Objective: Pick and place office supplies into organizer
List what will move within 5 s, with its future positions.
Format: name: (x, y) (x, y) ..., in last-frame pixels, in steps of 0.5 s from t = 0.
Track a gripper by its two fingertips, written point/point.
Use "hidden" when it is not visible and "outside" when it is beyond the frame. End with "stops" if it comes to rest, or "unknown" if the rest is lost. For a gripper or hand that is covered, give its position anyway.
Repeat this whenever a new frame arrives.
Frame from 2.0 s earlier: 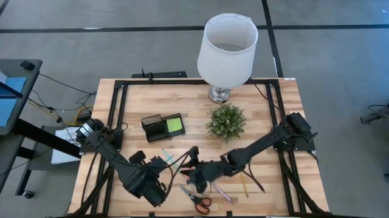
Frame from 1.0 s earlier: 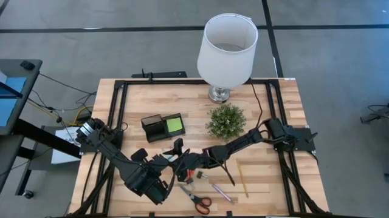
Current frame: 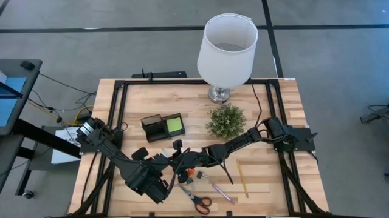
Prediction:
blue pen: hidden hidden hidden (142, 114) hidden hidden (148, 122) stops
robot's left gripper: (155, 164)/(157, 168) (163, 147)/(166, 152) (150, 126)/(151, 128) (144, 114)/(145, 116) (145, 118)/(146, 120) (145, 118)/(146, 120) (146, 121)/(147, 123) (148, 129)/(149, 131) (147, 140)/(147, 142) (169, 167)/(168, 169) (180, 160)/(179, 163)
robot's right gripper: (164, 162)/(163, 161) (161, 148)/(161, 147) (150, 118)/(150, 116) (138, 113)/(139, 113) (141, 115)/(142, 114) (141, 119)/(143, 115) (163, 157)/(163, 153) (210, 154)/(211, 151) (222, 167)/(223, 165) (242, 189)/(243, 187) (249, 203)/(250, 202)

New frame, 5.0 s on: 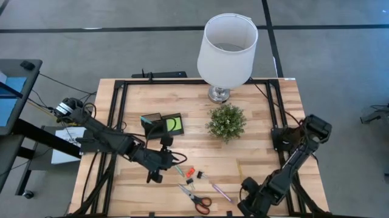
yellow pencil: (243, 178) (243, 178) (243, 178) (243, 178) (243, 178) (243, 178) (243, 178) (243, 178) (243, 178) (243, 177) (232, 176)
robot's left gripper: (180, 160)/(179, 163) (178, 157)/(178, 159) (175, 154)/(174, 156) stops
robot's right gripper: (249, 203)/(250, 202) (250, 200)/(251, 199) (250, 199)/(251, 199) (249, 198)/(249, 197) (249, 195)/(250, 195) (246, 197)/(249, 196) (248, 199)/(251, 199) (247, 198)/(250, 198) (248, 197)/(250, 197) (249, 194)/(249, 194) (244, 189)/(244, 189)

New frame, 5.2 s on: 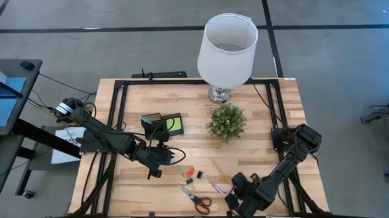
yellow pencil: (225, 175) (220, 173) (216, 171) (214, 169) stops
robot's left gripper: (175, 154)/(175, 156) (176, 153)/(176, 155) (184, 152)/(184, 154) (181, 153)/(181, 155) (181, 155)/(181, 157) (180, 155)/(180, 157) (180, 155)/(180, 157) (180, 155)/(180, 157) (180, 154)/(180, 156) (177, 153)/(178, 155) (172, 152)/(173, 154)
robot's right gripper: (235, 188)/(235, 188) (225, 181)/(225, 181) (228, 181)/(228, 181) (224, 185)/(226, 182) (222, 183)/(226, 178) (221, 185)/(227, 177) (220, 179)/(225, 172) (220, 179)/(223, 173) (216, 175)/(219, 169) (216, 174)/(220, 169) (216, 170)/(220, 165)

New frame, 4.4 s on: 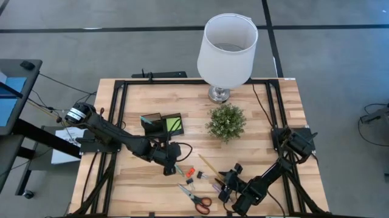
yellow pencil: (213, 169) (214, 169) (214, 168) (219, 172) (221, 171) (221, 169) (221, 168) (221, 168) (217, 165) (197, 155) hidden
purple pen: (223, 194) (221, 189) stops
robot's left gripper: (179, 154)/(179, 155) (172, 152)/(173, 154) (172, 152)/(173, 154) (174, 153)/(174, 154) (187, 165)/(186, 167) (196, 154)/(195, 159) (207, 149)/(204, 156) (213, 158)/(211, 164) (210, 162)/(210, 163) (200, 157)/(200, 157) (160, 130)/(160, 130)
robot's right gripper: (216, 174)/(220, 169) (217, 170)/(220, 166) (216, 170)/(219, 166) (218, 172)/(218, 171) (224, 172)/(224, 172) (222, 172)/(222, 172) (220, 174)/(220, 174) (222, 170)/(222, 170) (225, 175)/(225, 175) (225, 179)/(225, 179) (220, 177)/(220, 177)

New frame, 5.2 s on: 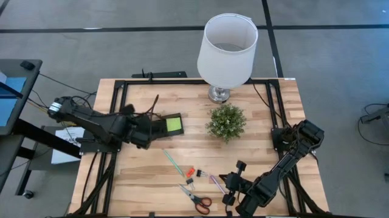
robot's left gripper: (143, 122)/(143, 122) (139, 117)/(139, 117) (143, 117)/(143, 117) (139, 125)/(139, 125) (130, 124)/(130, 124) (129, 125)/(129, 125) (136, 118)/(136, 119) (156, 115)/(156, 115) (187, 144)/(187, 144) (197, 161)/(197, 162) (206, 161)/(204, 167)
robot's right gripper: (219, 175)/(219, 175) (216, 171)/(216, 171) (216, 171)/(216, 171) (217, 172)/(217, 172) (217, 172)/(217, 172) (215, 170)/(215, 170) (215, 169)/(215, 169) (218, 172)/(218, 172) (223, 195)/(223, 194) (230, 205)/(230, 205) (219, 204)/(219, 204)

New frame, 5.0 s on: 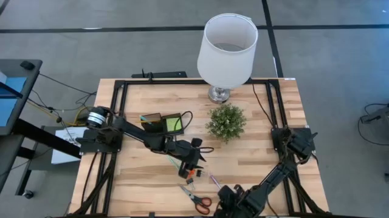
purple pen: (219, 187) (220, 187) (221, 185) (223, 183) (225, 181) (227, 157) (226, 157) (225, 157) (218, 158) (196, 158) (167, 158)
robot's left gripper: (206, 162)/(204, 168) (219, 172)/(216, 177) (218, 177)/(215, 182) (217, 182)/(214, 187) (218, 177)/(217, 181) (225, 157)/(225, 158) (222, 157)/(222, 159) (221, 160)/(221, 161) (221, 161)/(221, 162) (192, 153)/(191, 154) (158, 131)/(158, 132)
robot's right gripper: (220, 203)/(220, 203) (226, 198)/(226, 198) (229, 196)/(229, 196) (229, 196)/(229, 196) (233, 186)/(233, 186) (237, 178)/(237, 178) (235, 179)/(235, 179) (233, 176)/(233, 176) (244, 167)/(246, 163) (253, 175)/(258, 171) (239, 178)/(242, 173)

